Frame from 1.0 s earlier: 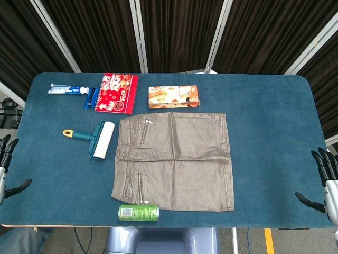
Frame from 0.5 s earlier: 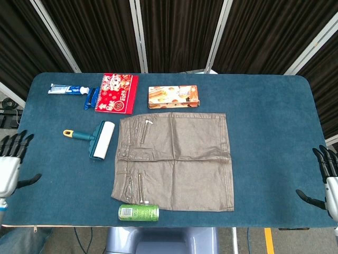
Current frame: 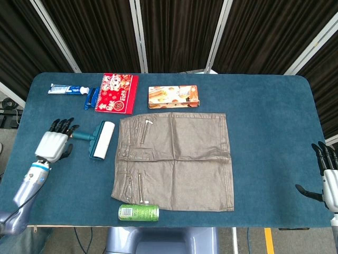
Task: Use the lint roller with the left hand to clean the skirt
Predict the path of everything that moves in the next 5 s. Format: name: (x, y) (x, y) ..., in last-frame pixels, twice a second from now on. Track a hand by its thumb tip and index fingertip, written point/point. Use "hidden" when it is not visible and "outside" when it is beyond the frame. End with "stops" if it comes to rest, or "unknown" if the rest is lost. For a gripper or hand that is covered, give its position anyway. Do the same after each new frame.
teal and white lint roller: (95, 139) (95, 139) (95, 139) (95, 139) (99, 128) (127, 134) (156, 150) (172, 164) (163, 159) (139, 149) (141, 150)
left robot hand: (72, 144)/(79, 126) (80, 142)/(85, 126) (87, 140)/(92, 126) (87, 139)/(90, 132) (89, 133)/(92, 124) (115, 135)/(122, 125) (149, 148)/(155, 139) (170, 161)/(175, 153) (162, 158)/(166, 151) (138, 148)/(141, 141) (139, 149)/(143, 141)
right robot hand: (296, 185)/(312, 144) (299, 185)/(315, 144) (300, 184)/(317, 143) (300, 183)/(316, 143) (300, 183)/(317, 143) (305, 182)/(325, 142) (310, 180)/(331, 141) (313, 179)/(336, 141) (312, 179)/(335, 141) (310, 180)/(332, 141) (310, 180)/(332, 141)

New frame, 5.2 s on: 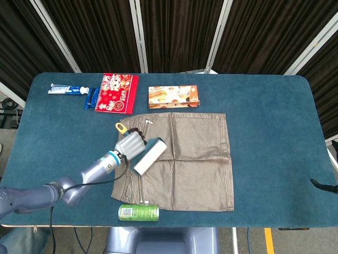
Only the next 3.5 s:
teal and white lint roller: (145, 152) (167, 165) (172, 170) (152, 159) (126, 145) (110, 142) (93, 144) (87, 148)
left robot hand: (143, 150)/(146, 142) (166, 163)/(169, 157) (171, 168)/(175, 162) (151, 158)/(155, 151) (124, 144)/(128, 137) (108, 142)/(111, 134) (88, 144)/(92, 136) (74, 151)/(79, 126)
right robot hand: (311, 179)/(333, 141) (313, 180)/(336, 142) (314, 180)/(337, 142) (313, 180)/(336, 142) (311, 180)/(333, 141) (310, 180)/(331, 141) (306, 182)/(326, 142) (304, 184)/(323, 143)

